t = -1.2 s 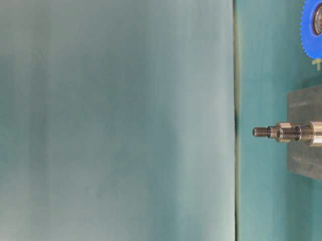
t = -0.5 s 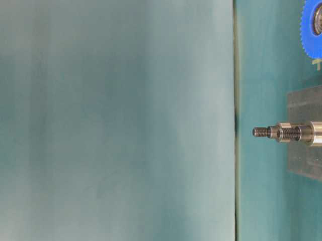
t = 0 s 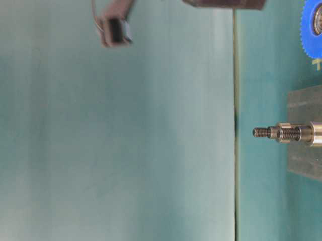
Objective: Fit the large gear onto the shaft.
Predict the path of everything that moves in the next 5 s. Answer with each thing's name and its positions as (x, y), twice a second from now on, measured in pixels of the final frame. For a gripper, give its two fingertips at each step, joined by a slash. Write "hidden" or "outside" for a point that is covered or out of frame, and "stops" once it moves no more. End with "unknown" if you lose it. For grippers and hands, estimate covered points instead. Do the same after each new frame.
large blue gear: (321, 21) (321, 21) (321, 21) (321, 21) (321, 21) (321, 21) (318, 22) (291, 38) (230, 95) (244, 132) (249, 131)
black robot gripper: outside outside outside (320, 29)/(317, 22) (321, 24)/(318, 19) (321, 20)/(319, 16) (318, 17)/(317, 14) (287, 33)/(284, 28) (221, 95)/(218, 89) (237, 131)/(234, 125) (243, 131)/(239, 124)

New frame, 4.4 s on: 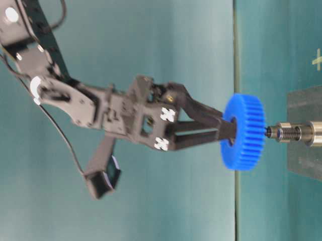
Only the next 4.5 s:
large blue gear: (243, 132) (248, 132) (254, 131) (254, 131) (265, 132) (269, 132) stops
black robot gripper: (236, 131)/(233, 125) (242, 131)/(238, 125) (248, 131)/(243, 124) (248, 131)/(243, 124) (249, 131)/(241, 120) (253, 135)/(243, 123) (257, 141)/(247, 129) (261, 147)/(251, 134) (264, 141)/(255, 129) (266, 135)/(258, 123)

